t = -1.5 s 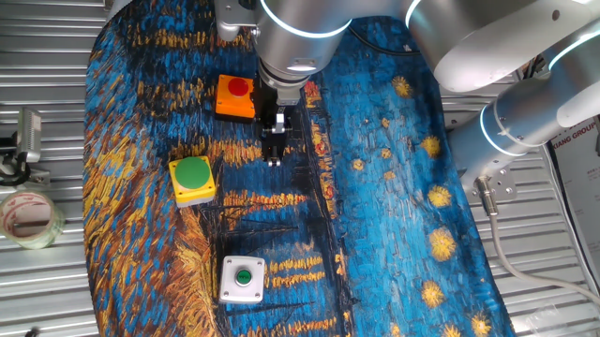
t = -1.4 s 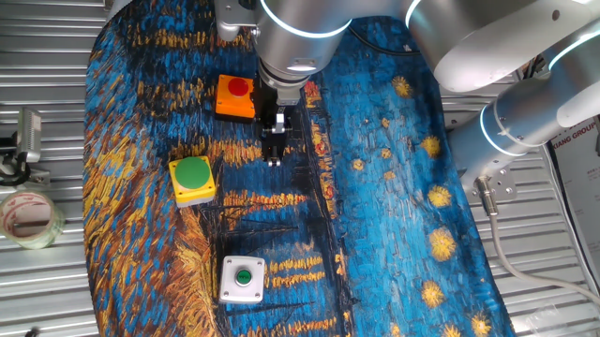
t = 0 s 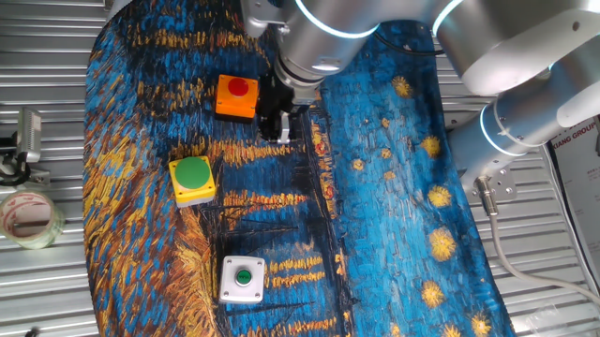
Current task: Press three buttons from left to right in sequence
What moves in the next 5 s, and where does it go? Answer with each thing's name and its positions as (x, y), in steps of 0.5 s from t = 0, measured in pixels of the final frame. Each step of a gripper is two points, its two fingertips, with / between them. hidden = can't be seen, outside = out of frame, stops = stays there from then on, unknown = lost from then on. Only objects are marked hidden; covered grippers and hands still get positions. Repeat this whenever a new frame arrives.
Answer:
gripper: (262, 135)/(262, 135) (260, 135)/(260, 135) (261, 131)/(261, 131) (264, 119)/(264, 119) (266, 107)/(266, 107) (262, 100)/(262, 100) (258, 101)/(258, 101) (255, 96)/(255, 96) (254, 94)/(254, 94) stops

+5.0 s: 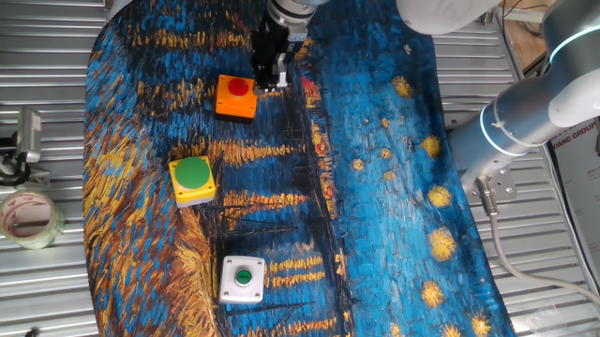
gripper: (257, 91)/(257, 91) (257, 91)/(257, 91) (256, 91)/(256, 91) (258, 91)/(258, 91) (256, 91)/(256, 91) (256, 91)/(256, 91) (255, 92)/(255, 92) (252, 89)/(252, 89) (246, 88)/(246, 88) (240, 86)/(240, 86) (239, 84)/(239, 84)

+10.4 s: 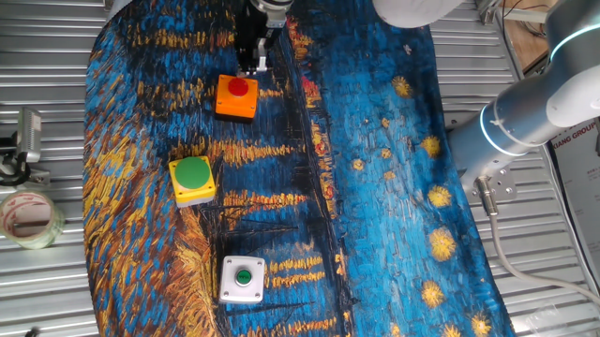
gripper: (241, 73)/(241, 73) (234, 81)/(234, 81) (223, 95)/(223, 95) (213, 106)/(213, 106) (205, 117)/(205, 117) (202, 131)/(202, 131) (200, 143)/(200, 143) (197, 150)/(197, 150) stops

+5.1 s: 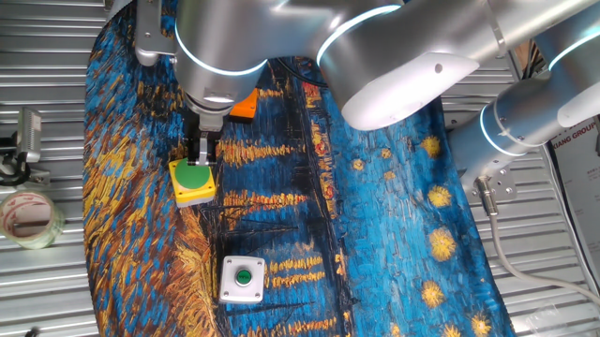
gripper: (195, 153)/(195, 153) (195, 153)/(195, 153) (196, 152)/(196, 152) (195, 153)/(195, 153) (195, 153)/(195, 153) (196, 152)/(196, 152) (196, 160)/(196, 160) (196, 164)/(196, 164) (195, 167)/(195, 167) stops

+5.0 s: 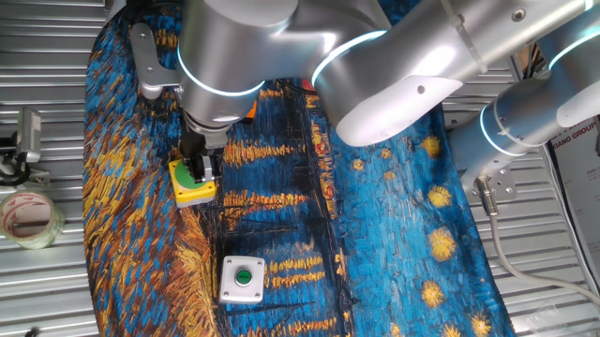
gripper: (193, 169)/(193, 169) (192, 171)/(192, 171) (190, 172)/(190, 172) (192, 172)/(192, 172) (191, 169)/(191, 169) (194, 164)/(194, 164) (195, 168)/(195, 168) (200, 179)/(200, 179) (220, 189)/(220, 189) (224, 195)/(224, 195) (223, 196)/(223, 196)

